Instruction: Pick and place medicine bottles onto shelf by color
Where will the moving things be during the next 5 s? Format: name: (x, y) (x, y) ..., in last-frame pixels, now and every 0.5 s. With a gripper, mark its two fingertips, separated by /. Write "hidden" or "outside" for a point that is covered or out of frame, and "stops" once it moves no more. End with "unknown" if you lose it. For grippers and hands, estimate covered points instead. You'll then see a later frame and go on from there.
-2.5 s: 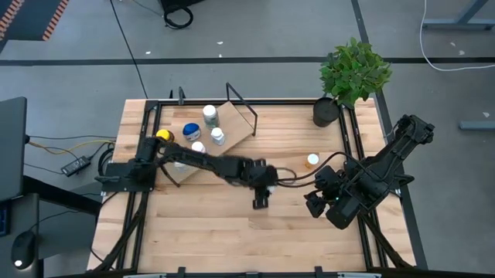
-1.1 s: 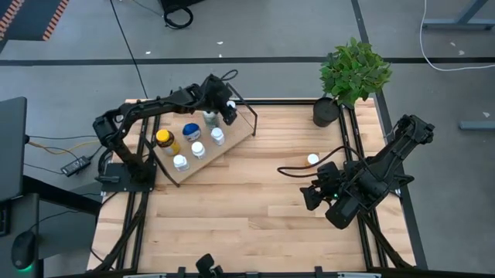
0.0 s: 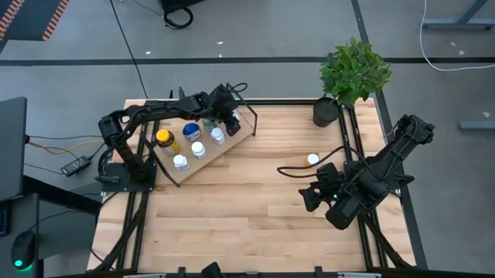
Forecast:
robot's left gripper: (234, 113)/(239, 121) (234, 114)/(240, 124) (235, 112)/(240, 122) (226, 113)/(228, 123) (198, 120)/(200, 127) (193, 118)/(196, 125) stops
robot's right gripper: (299, 191)/(310, 185) (298, 192)/(309, 185) (307, 174)/(322, 173) (304, 167)/(318, 164) (309, 168)/(322, 164) (307, 164)/(319, 159) (308, 166)/(318, 161) (299, 160)/(307, 155) (270, 154)/(277, 147) (242, 144)/(248, 136) (240, 141)/(245, 133)

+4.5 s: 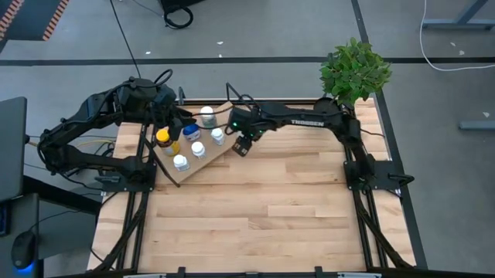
robot's right gripper: (242, 144)/(248, 136) (240, 141)/(245, 133) (237, 142)/(239, 132) (238, 142)/(236, 132) (241, 133)/(239, 123) (238, 128)/(235, 118) (240, 135)/(237, 126) (240, 136)/(237, 124) (239, 134)/(237, 122) (236, 132)/(236, 120) (237, 117)/(234, 105)

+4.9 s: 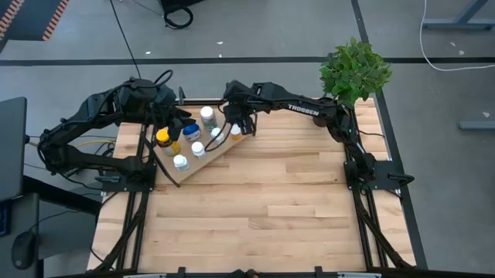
robot's left gripper: (191, 115)/(195, 121) (190, 113)/(193, 119) (190, 100)/(194, 106) (196, 91)/(202, 96) (215, 87)/(222, 95) (221, 92)/(229, 104) (228, 101)/(235, 113) (229, 104)/(236, 117) (232, 104)/(239, 116) (236, 107)/(243, 118) (234, 108)/(241, 120)
robot's right gripper: (236, 119)/(232, 107) (235, 118)/(231, 105) (237, 116)/(234, 103) (247, 107)/(251, 94) (257, 100)/(264, 89) (260, 99)/(267, 87) stops

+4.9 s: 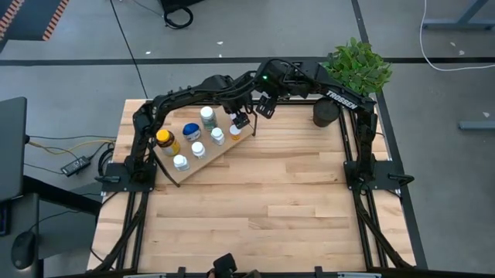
robot's left gripper: (235, 108)/(242, 120) (233, 108)/(240, 121) (229, 112)/(237, 126) (231, 111)/(240, 126) (231, 107)/(238, 120) (232, 109)/(237, 118) (227, 108)/(231, 115) (223, 105)/(228, 112) (223, 103)/(230, 114) (226, 103)/(233, 117) (230, 122)/(230, 138)

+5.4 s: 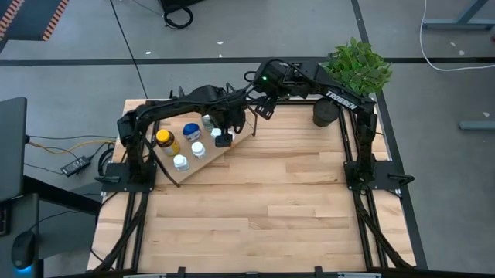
robot's left gripper: (229, 125)/(229, 141) (228, 124)/(228, 141) (231, 123)/(231, 139) (231, 125)/(230, 141) (233, 126)/(232, 142) (232, 130)/(231, 145) (231, 131)/(230, 144) (234, 131)/(233, 141) (239, 125)/(239, 135) (236, 119)/(236, 129) (236, 118)/(238, 130)
robot's right gripper: (261, 102)/(268, 90) (277, 100)/(284, 88) (300, 77)/(310, 66) stops

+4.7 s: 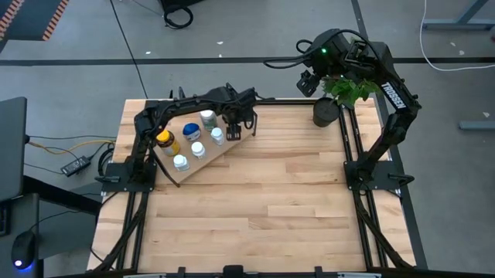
robot's left gripper: (236, 120)/(237, 130) (237, 116)/(239, 130) (239, 109)/(243, 124) (228, 111)/(230, 116) (179, 115)/(179, 115) (156, 123)/(156, 123) (160, 127)/(160, 127) (162, 136)/(162, 136) (161, 140)/(161, 141) (168, 143)/(168, 144) (168, 143)/(168, 144)
robot's right gripper: (301, 75)/(311, 64) (301, 75)/(311, 64) (300, 77)/(310, 66) (305, 84)/(310, 79) (296, 98)/(297, 97) (313, 112)/(313, 111) (309, 131)/(309, 131) (309, 132)/(309, 132) (310, 132)/(310, 132) (308, 136)/(308, 136) (326, 126)/(326, 125)

